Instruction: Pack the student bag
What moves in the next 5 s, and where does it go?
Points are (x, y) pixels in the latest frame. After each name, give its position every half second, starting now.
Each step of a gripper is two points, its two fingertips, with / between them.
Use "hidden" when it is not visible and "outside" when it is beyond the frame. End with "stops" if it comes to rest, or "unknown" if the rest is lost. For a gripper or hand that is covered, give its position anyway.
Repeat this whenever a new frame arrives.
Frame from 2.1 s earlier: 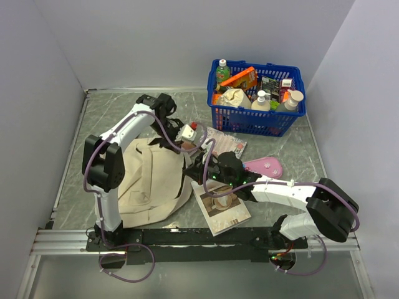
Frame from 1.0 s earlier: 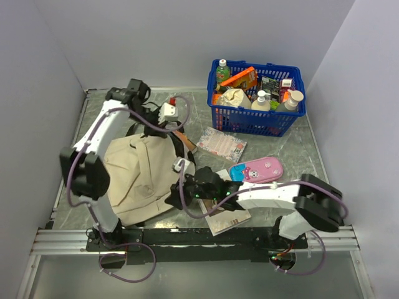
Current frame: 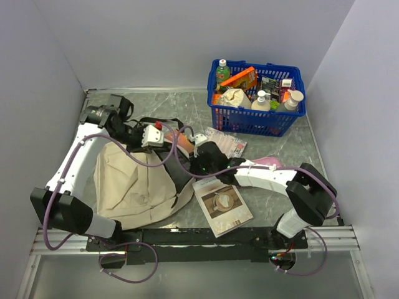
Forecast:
beige backpack: (143, 181) (135, 169) (132, 168) (131, 174) stops
robot's left gripper: (151, 152)/(151, 152) (136, 133)/(136, 133) (140, 133)/(140, 134) (145, 159)/(144, 160) (152, 168)/(150, 172) (157, 159)/(151, 183) (150, 159)/(158, 181) (150, 163)/(161, 180) (149, 167)/(161, 184) (151, 179)/(151, 179) (147, 172)/(147, 172)
robot's right gripper: (191, 170)/(192, 170) (188, 183)/(189, 183) (164, 194)/(170, 188) (165, 175)/(173, 168) (167, 174)/(176, 157) (163, 171)/(169, 153) (154, 160)/(162, 145) (153, 157)/(162, 144) (156, 154)/(166, 142) (159, 152)/(169, 141) (188, 135)/(198, 133)

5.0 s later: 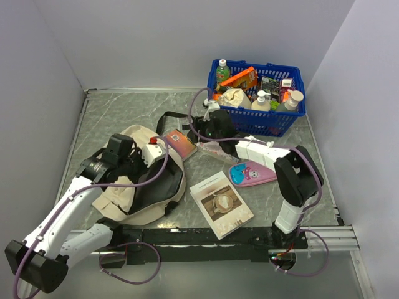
beige backpack: (133, 176) (132, 176) (129, 176) (126, 175) (124, 173) (123, 171) (123, 170) (123, 170) (123, 170) (126, 169) (129, 165)
blue and orange book: (173, 150) (173, 150) (170, 153) (167, 157) (165, 160) (164, 162) (164, 161) (165, 161) (165, 160) (176, 157) (206, 152)
robot's left gripper: (147, 171)/(147, 171) (142, 177)/(142, 177) (134, 173)/(134, 173) (132, 170)/(133, 170) (134, 169)/(135, 169) (136, 166)/(136, 166) (137, 166)/(137, 166) (137, 166)/(137, 166) (139, 166)/(139, 166) (134, 155)/(134, 155) (134, 154)/(134, 154)
robot's right gripper: (187, 135)/(198, 133) (178, 129)/(188, 128) (181, 142)/(188, 141) (183, 155)/(186, 155) (180, 161)/(184, 161) (181, 172)/(189, 173) (178, 169)/(186, 170) (175, 168)/(182, 170) (177, 170)/(181, 171) (175, 157)/(179, 157) (182, 116)/(182, 116)

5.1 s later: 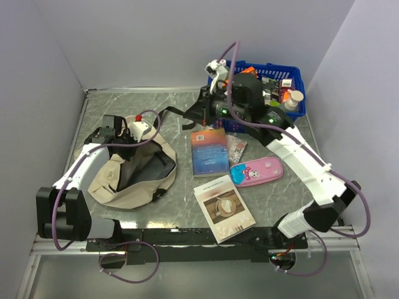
beige backpack: (130, 164) (130, 164) (132, 163) (134, 161) (134, 161) (135, 161) (135, 160) (136, 160) (138, 159) (142, 164) (144, 165)
blue and orange book: (209, 152) (206, 153) (206, 153) (206, 153) (205, 153) (203, 153) (201, 153) (201, 156) (190, 158) (172, 159) (162, 162)
robot's left gripper: (135, 154)/(135, 154) (138, 155)/(138, 155) (150, 154)/(150, 154) (151, 154)/(151, 154) (152, 155)/(153, 155) (156, 155)/(156, 155) (156, 155)/(156, 155) (155, 154)/(155, 154) (156, 145)/(156, 145) (158, 151)/(158, 151) (163, 151)/(163, 151)
robot's right gripper: (183, 115)/(183, 115) (204, 151)/(217, 148) (212, 149)/(229, 148) (211, 155)/(226, 157) (209, 164)/(225, 168) (205, 158)/(219, 162) (209, 163)/(212, 164) (208, 161)/(211, 162) (199, 160)/(202, 162) (177, 158)/(180, 160) (169, 156)/(172, 158)

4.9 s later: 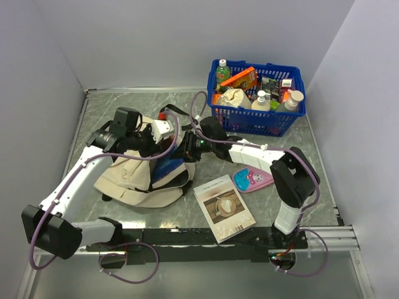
blue and orange book: (165, 161) (154, 163) (155, 163) (155, 163) (153, 163) hidden hidden hidden hidden hidden hidden
robot's left gripper: (162, 150)/(162, 150) (167, 147)/(167, 147) (167, 148)/(167, 148) (166, 150)/(167, 150) (166, 149)/(166, 149) (167, 149)/(167, 149) (164, 158)/(164, 158) stops
robot's right gripper: (171, 157)/(174, 159) (159, 159)/(164, 161) (162, 161)/(172, 163) (170, 159)/(175, 159) (172, 169)/(174, 169) (154, 169)/(159, 169) (183, 143)/(197, 148) (209, 151)/(221, 164) (220, 149)/(230, 162) (224, 142)/(234, 155) (224, 139)/(234, 151)

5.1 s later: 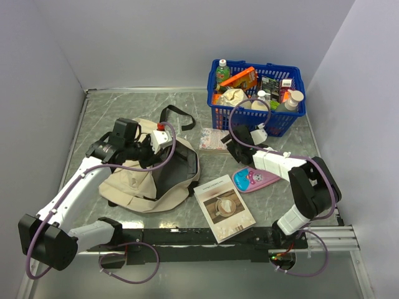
floral pink book: (222, 141) (222, 141) (222, 141) (222, 141) (222, 141) (222, 141) (217, 133) (210, 121) (203, 110) (197, 136) (188, 163)
robot's right gripper: (225, 139)/(234, 151) (226, 139)/(236, 150) (230, 146)/(239, 155) (230, 144)/(239, 153) (230, 140)/(239, 149) (232, 147)/(238, 154) (236, 149)/(236, 149) (221, 133)/(221, 133) (216, 101)/(216, 101) (213, 121)/(213, 121) (196, 148)/(196, 148)

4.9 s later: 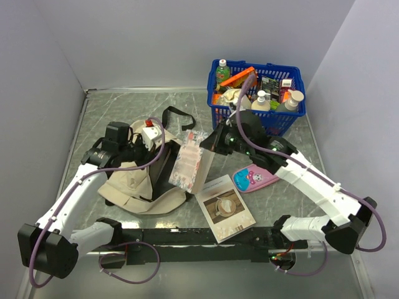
floral pink book: (192, 162) (176, 168) (169, 172) (163, 169) (161, 168) (157, 167) stops
white book with coffee cup cover: (224, 209) (224, 209) (224, 209) (224, 209) (224, 209) (224, 209) (224, 209) (224, 209) (225, 208) (228, 201) (225, 190)
robot's right gripper: (202, 144)/(202, 144) (181, 148)/(181, 148) (170, 152)/(170, 152) (171, 152)/(171, 152) (177, 159)/(184, 160) (174, 166)/(174, 166) (176, 159)/(188, 158) (197, 190)/(210, 182) (197, 193)/(205, 185) (202, 183)/(203, 182) (205, 170)/(205, 170)

